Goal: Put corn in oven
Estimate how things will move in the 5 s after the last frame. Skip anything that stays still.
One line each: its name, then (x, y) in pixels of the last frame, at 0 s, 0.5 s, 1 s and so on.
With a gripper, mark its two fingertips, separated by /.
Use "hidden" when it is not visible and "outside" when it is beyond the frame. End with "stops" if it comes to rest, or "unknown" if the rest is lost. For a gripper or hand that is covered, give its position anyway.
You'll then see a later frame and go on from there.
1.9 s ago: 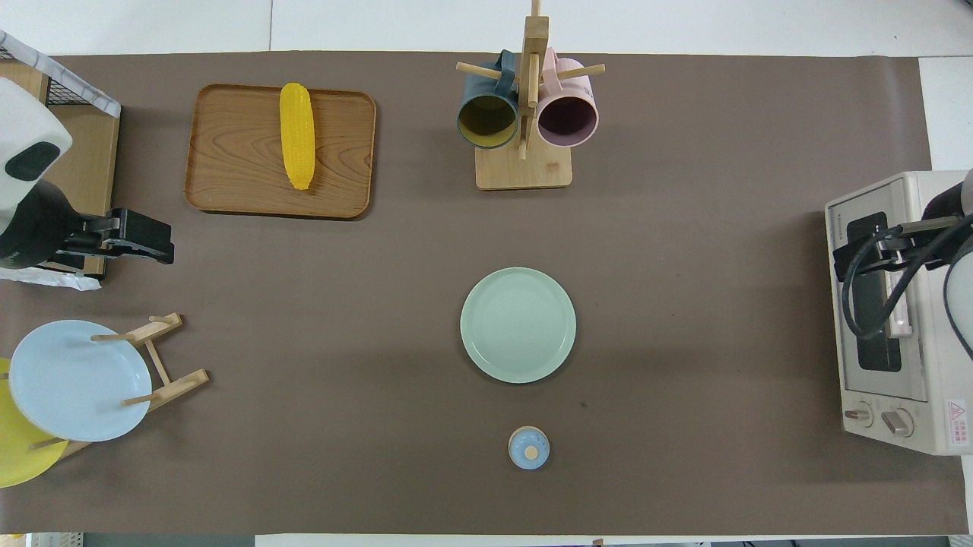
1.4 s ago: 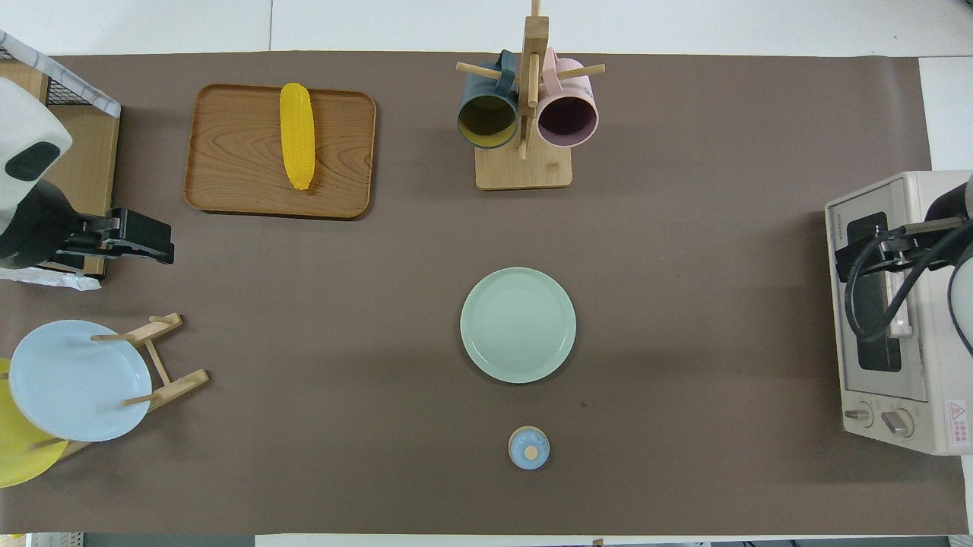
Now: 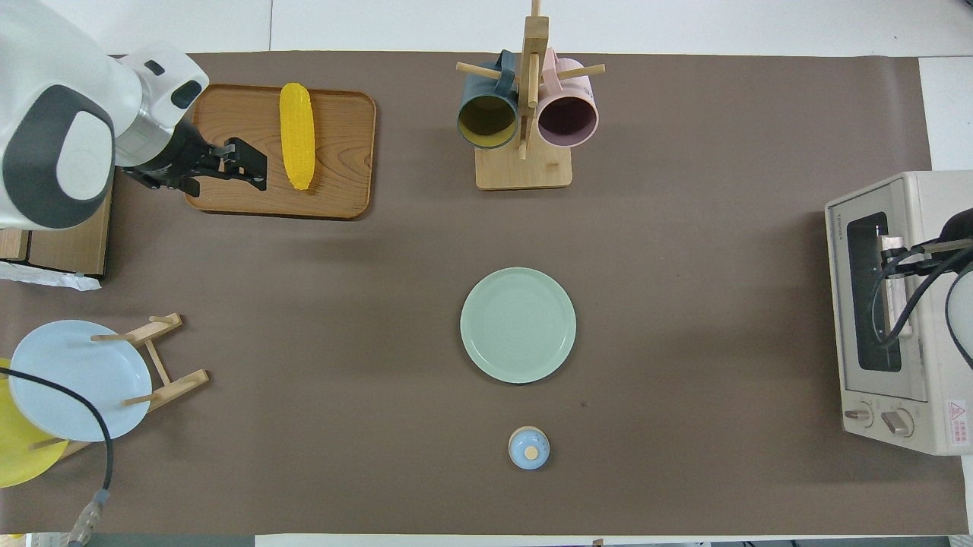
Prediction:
yellow corn cob: (298, 135) (298, 135) (298, 135) (298, 135) (297, 139) (312, 166) (401, 256) (486, 316) (513, 324) stops
oven door with glass window: (877, 292) (877, 292) (877, 292) (858, 292) (820, 295) (804, 296) (791, 297) stops
robot's left gripper: (280, 165)/(221, 170) (307, 133)/(254, 138) (318, 139)/(268, 142) (317, 131)/(277, 134) (310, 130)/(280, 132) (309, 128)/(275, 135) (422, 249)/(385, 257) (505, 304)/(471, 311) (531, 309)/(500, 314) (536, 307)/(491, 314) (497, 282)/(439, 295)
robot's right gripper: (897, 272)/(891, 273) (900, 285)/(894, 286) (897, 285)/(890, 285) (848, 284)/(842, 285) (793, 286)/(787, 287) (755, 289)/(751, 289) (734, 291)/(731, 292) (730, 282)/(724, 283) (772, 244)/(731, 253) (805, 264)/(744, 281) (744, 279)/(689, 292)

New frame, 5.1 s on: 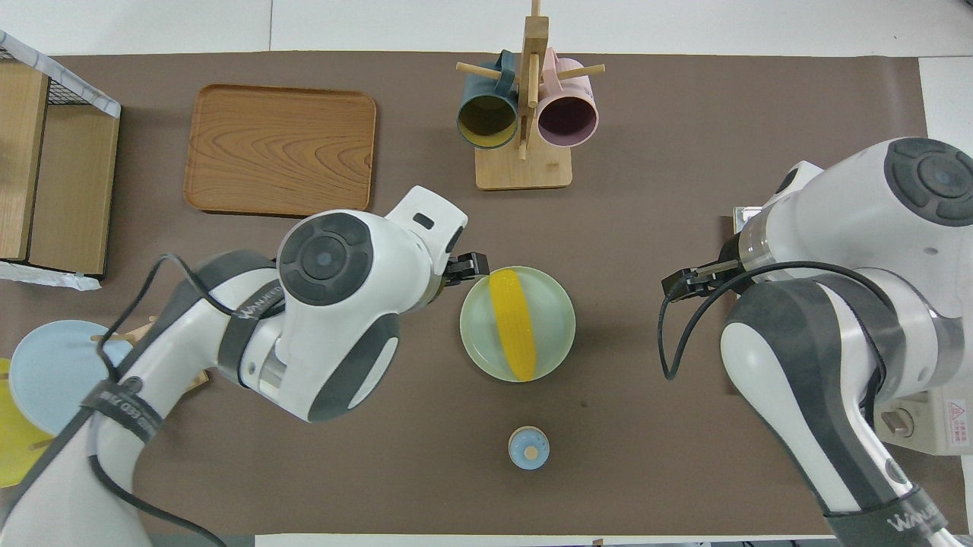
yellow corn cob: (514, 324) (514, 324) hidden (514, 324) (514, 324) (514, 324) (541, 309) (636, 259) hidden hidden hidden
pale green plate: (518, 324) (518, 324) (518, 324) (518, 324) (518, 324) (518, 324) (540, 311) (640, 262) (750, 268) hidden hidden
robot's left gripper: (469, 268)/(409, 282) (304, 214)/(237, 229) (190, 216)/(116, 225) (165, 243)/(85, 247) (163, 256)/(83, 258) stops
robot's right gripper: (731, 281)/(675, 293) (642, 311)/(584, 319) (529, 325)/(471, 334) (475, 333)/(421, 351) (479, 338)/(447, 350) (477, 344)/(461, 350) (488, 335)/(486, 336) (580, 278)/(578, 279) (688, 297)/(686, 298) (759, 288)/(757, 288) (788, 309)/(786, 309)

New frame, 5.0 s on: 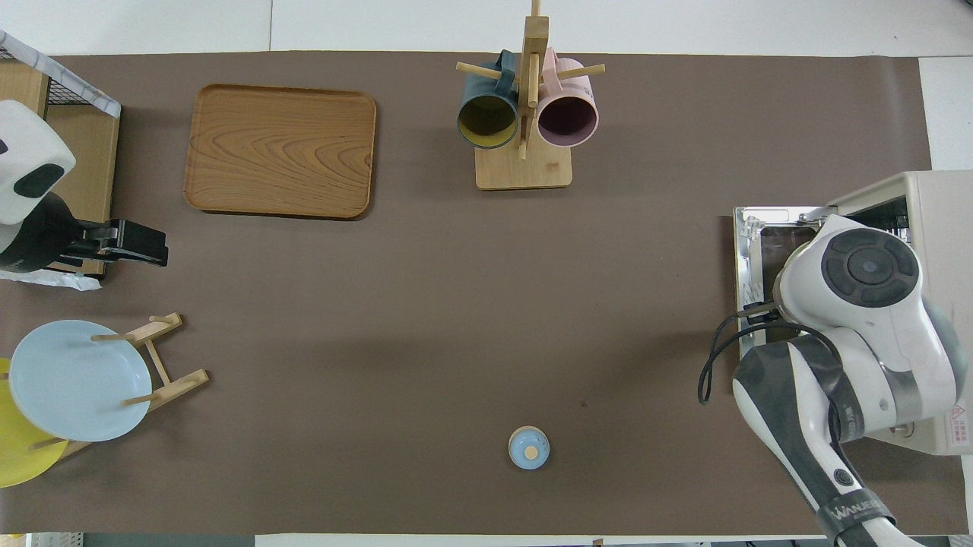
pale green plate: hidden (886, 302) (883, 302) (883, 302) hidden (883, 302) (883, 302) (883, 302) (902, 299) hidden (920, 296)
oven door with glass window: (788, 298) (788, 298) (788, 298) (788, 298) (788, 298) (788, 298) (788, 298) (789, 298) (803, 295) (849, 292) (877, 292)
robot's right gripper: (787, 309)/(785, 309) (838, 315)/(836, 315) (852, 313)/(823, 320) (839, 309)/(816, 315) (720, 324)/(720, 324) (724, 346)/(723, 346) (732, 351)/(731, 351) (737, 354)/(736, 354) (764, 344)/(763, 344) (859, 343)/(858, 343) (918, 332)/(917, 332)

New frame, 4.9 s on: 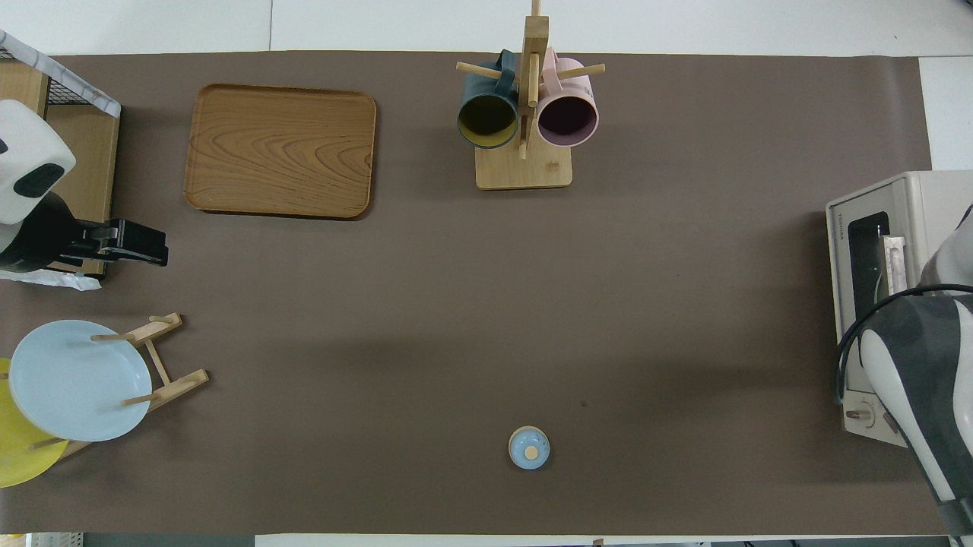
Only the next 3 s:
robot's right gripper: (919, 332)/(918, 332) (900, 302)/(899, 302) (855, 257)/(854, 258) (862, 253)/(830, 261) (875, 261)/(793, 280) (911, 273)/(823, 284) (924, 271)/(837, 279)

